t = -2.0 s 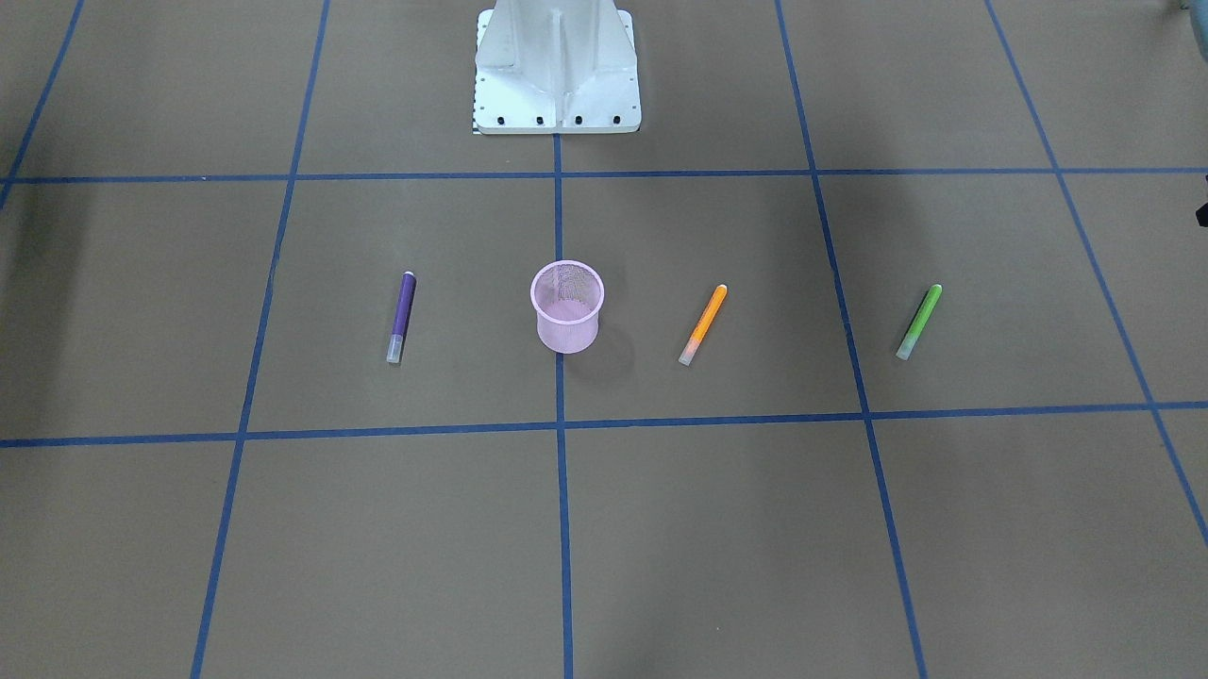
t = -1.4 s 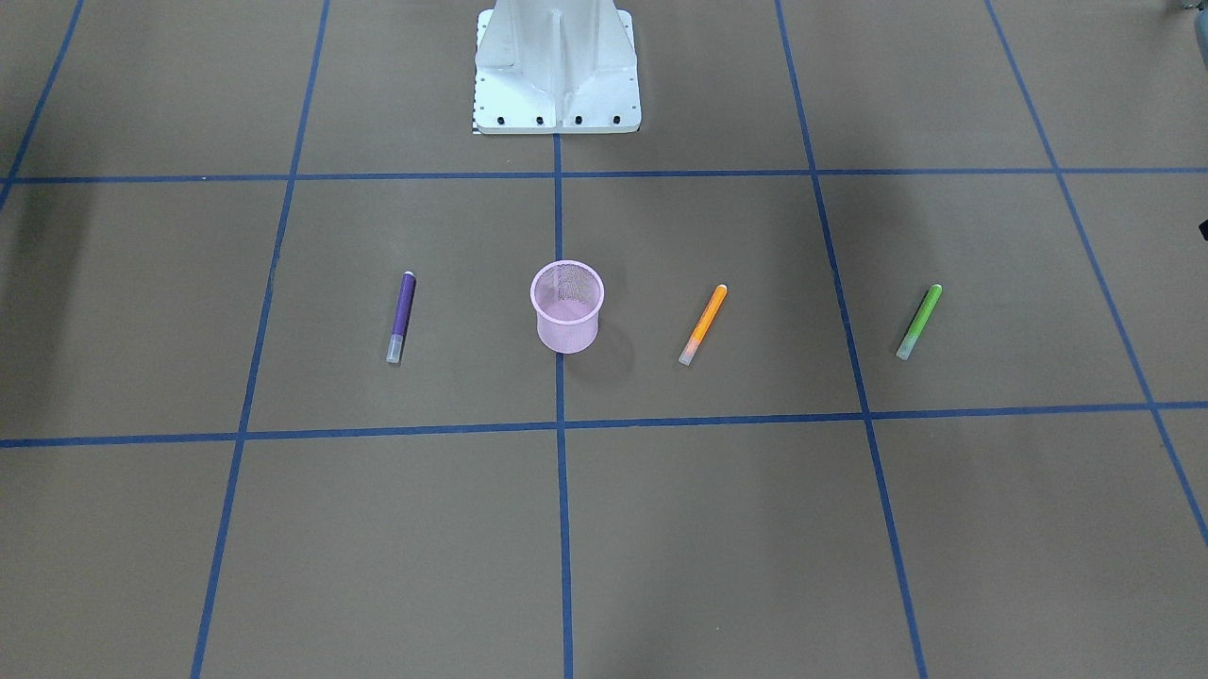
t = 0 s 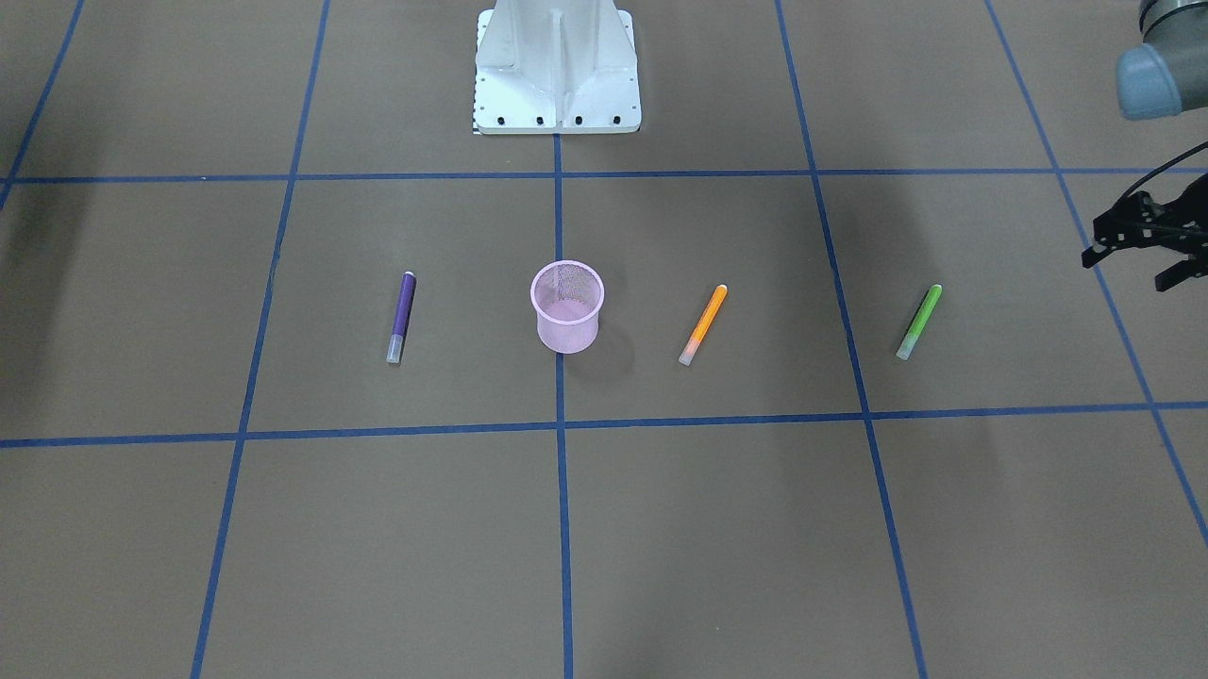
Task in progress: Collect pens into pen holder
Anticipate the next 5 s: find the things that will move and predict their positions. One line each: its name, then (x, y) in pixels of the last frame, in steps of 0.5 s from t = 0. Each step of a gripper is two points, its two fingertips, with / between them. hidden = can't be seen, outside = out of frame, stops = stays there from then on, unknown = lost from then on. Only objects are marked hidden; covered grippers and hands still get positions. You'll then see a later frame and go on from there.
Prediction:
green pen: (919, 323) (919, 323) (919, 323) (919, 323) (919, 323) (919, 323) (919, 323) (918, 323) (916, 323) (913, 323) (822, 305)
robot's left gripper: (1154, 285)/(1087, 263) (1028, 334)/(969, 297) (965, 346)/(915, 306) (947, 349)/(908, 317) (948, 355)/(902, 321) (938, 355)/(904, 330) (935, 354)/(903, 329) (930, 349)/(898, 326) (923, 343)/(903, 330) (913, 338)/(904, 331) (864, 332)/(854, 324)

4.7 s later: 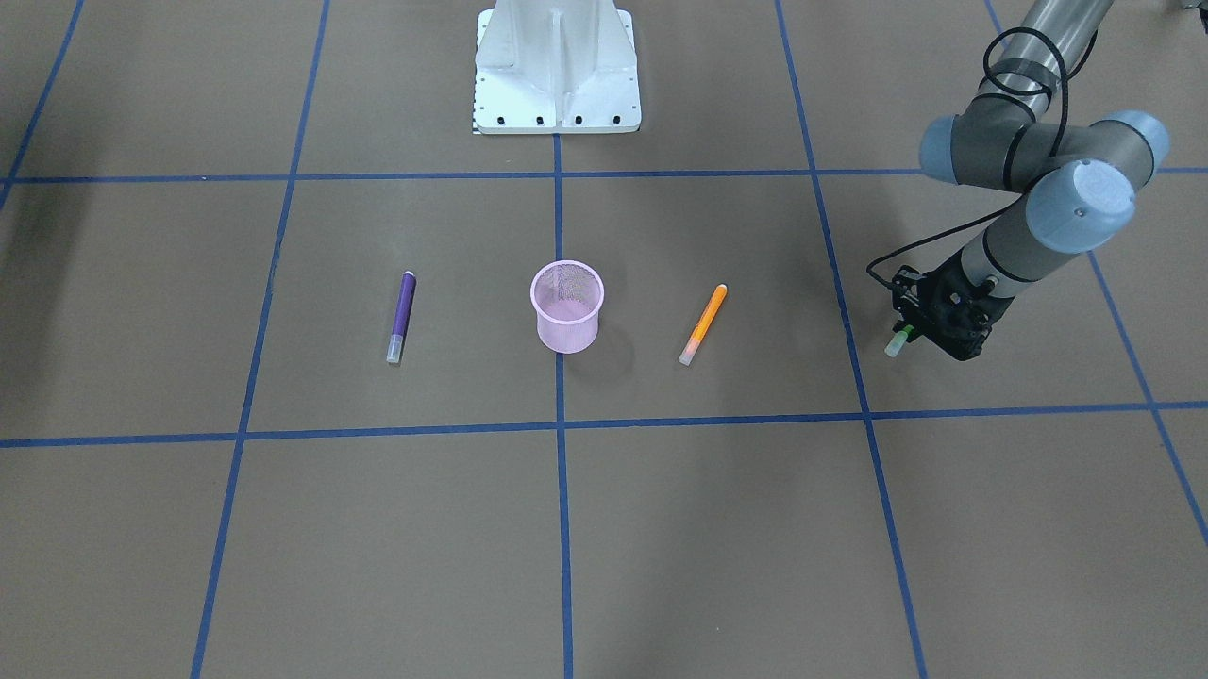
green pen: (912, 323) (782, 298) (653, 273) (580, 268) (574, 286) (568, 303) stops
robot's left gripper: (906, 337)/(897, 330) (827, 322)/(817, 314) (643, 272)/(634, 263) (560, 266)/(551, 257) (535, 289)/(525, 281) (549, 302)/(538, 294) (653, 312)/(602, 277) (794, 329)/(731, 290) (899, 322)/(835, 285) stops

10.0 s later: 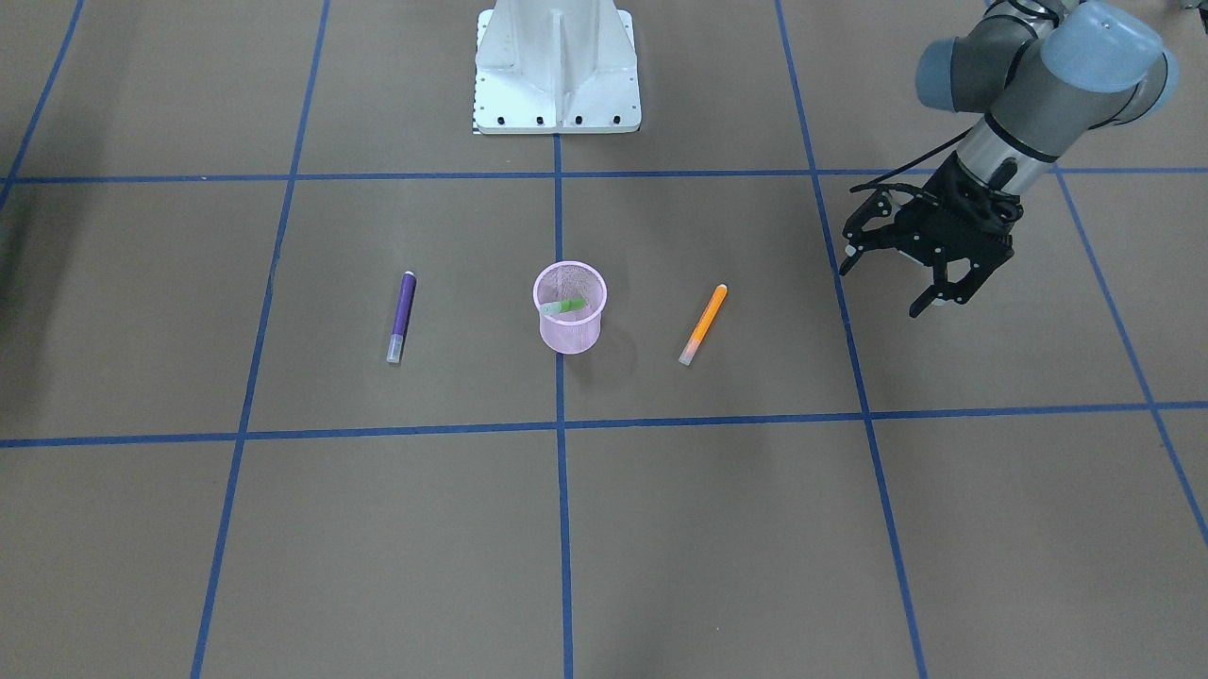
yellow pen: hidden hidden (283, 345) (407, 312) (530, 279) (561, 278) (565, 286) stops
robot's left gripper: (907, 313)/(843, 274) (908, 313)/(844, 275) (912, 314)/(848, 276) (912, 315)/(848, 278) (910, 315)/(847, 278) (911, 315)/(847, 279) (905, 316)/(841, 280) (842, 328)/(772, 299) (749, 341)/(685, 315) (729, 339)/(672, 316) (729, 339)/(680, 320)
robot's right gripper: outside (83, 403)/(68, 407) (330, 331)/(316, 338) (516, 268)/(502, 274) (563, 271)/(549, 276) (568, 269)/(555, 273) (582, 258)/(530, 275) (548, 262)/(494, 281) (461, 318)/(411, 333) (371, 340)/(321, 349) (347, 344)/(297, 349)

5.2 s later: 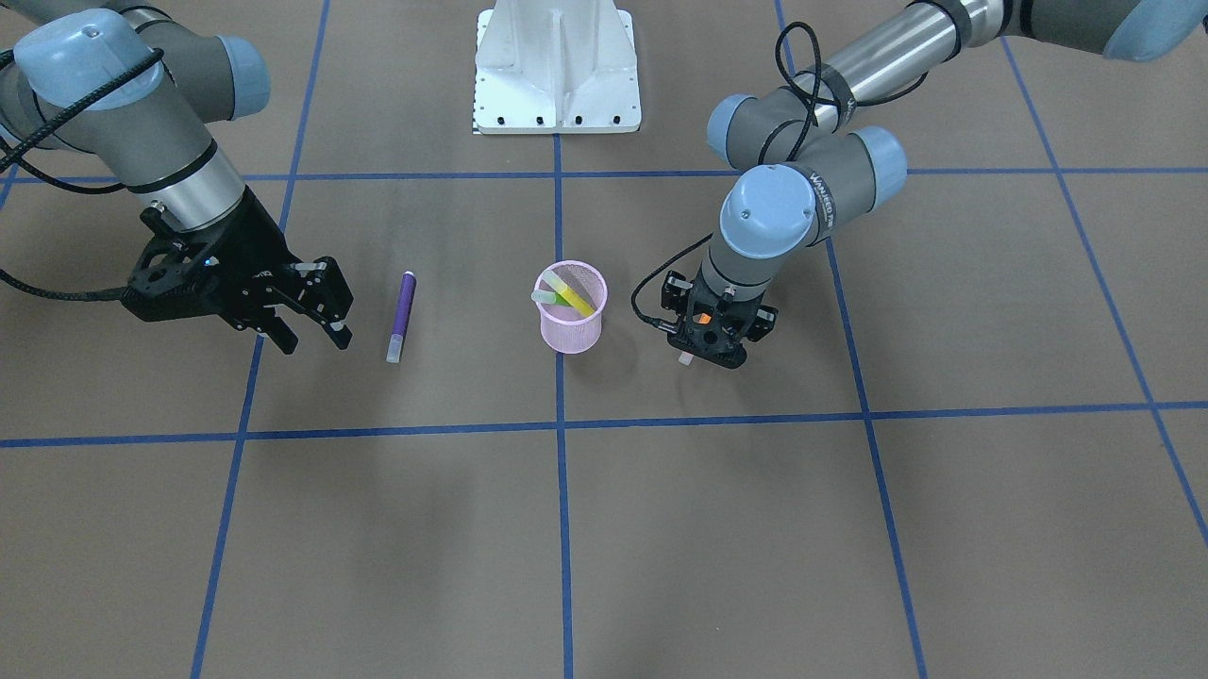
orange pen: (704, 324) (704, 324) (704, 324) (701, 323) (686, 318) (651, 306) (595, 287) (566, 289) (564, 299) stops
robot's left gripper: (726, 338)/(681, 320) (719, 335)/(679, 319) (718, 334)/(682, 320) (707, 331)/(692, 325) (693, 325)/(682, 320) (663, 312)/(651, 306) (587, 284)/(575, 277) (577, 293)/(565, 287) (580, 302)/(558, 292) (617, 296)/(548, 263) (744, 314)/(672, 280)
robot's right gripper: (346, 344)/(296, 349) (345, 344)/(294, 349) (345, 343)/(294, 348) (346, 343)/(294, 348) (344, 344)/(293, 349) (342, 345)/(289, 350) (340, 348)/(286, 353) (340, 349)/(285, 353) (340, 349)/(285, 353) (364, 351)/(307, 354) (395, 340)/(344, 338)

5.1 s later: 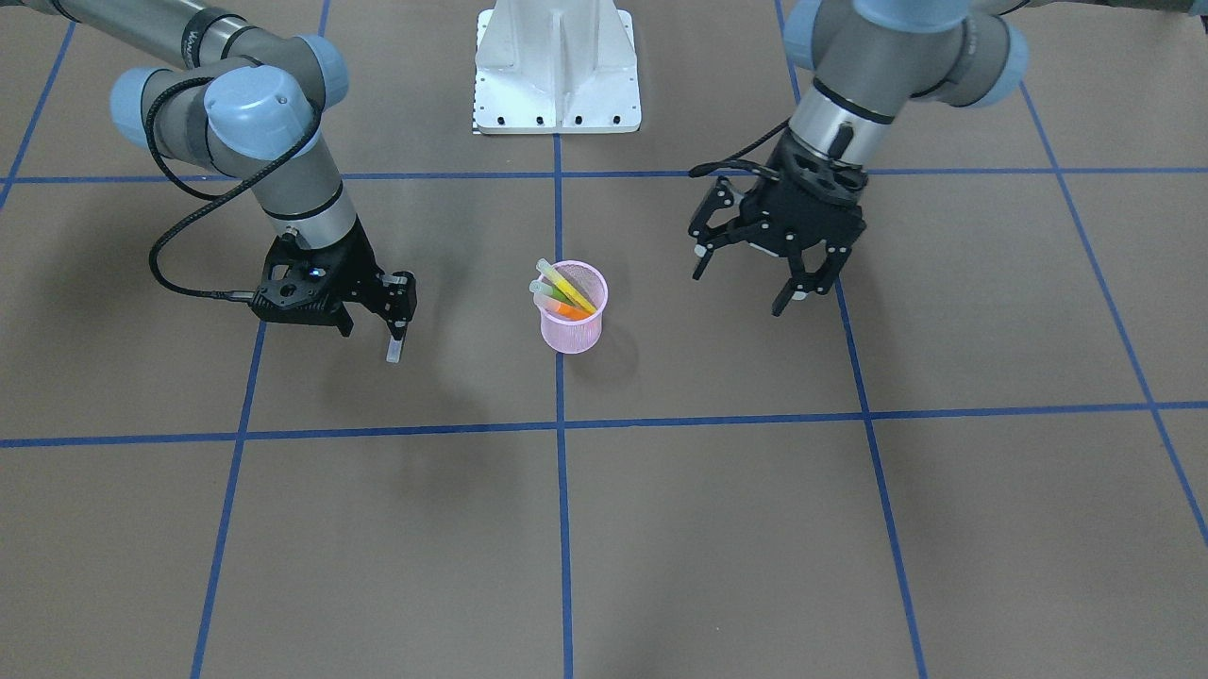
purple pen: (400, 317) (400, 317) (400, 317) (400, 317) (400, 317) (403, 316) (418, 310) (433, 304) (482, 297) (533, 289) (562, 285)
robot's left gripper: (768, 311)/(696, 277) (935, 276)/(859, 254) (989, 267)/(912, 246) (992, 267)/(914, 246) (991, 267)/(914, 246) (991, 267)/(914, 246) (996, 266)/(919, 246) (1041, 265)/(963, 253) (1065, 271)/(985, 264) stops
robot's right gripper: (398, 336)/(349, 333) (406, 330)/(363, 327) (420, 331)/(374, 333) (416, 333)/(373, 335) (414, 331)/(379, 333) (404, 330)/(392, 331) (415, 328)/(403, 329) (458, 308)/(444, 309) (549, 304)/(534, 306) (577, 305)/(563, 307) (574, 303)/(560, 305)

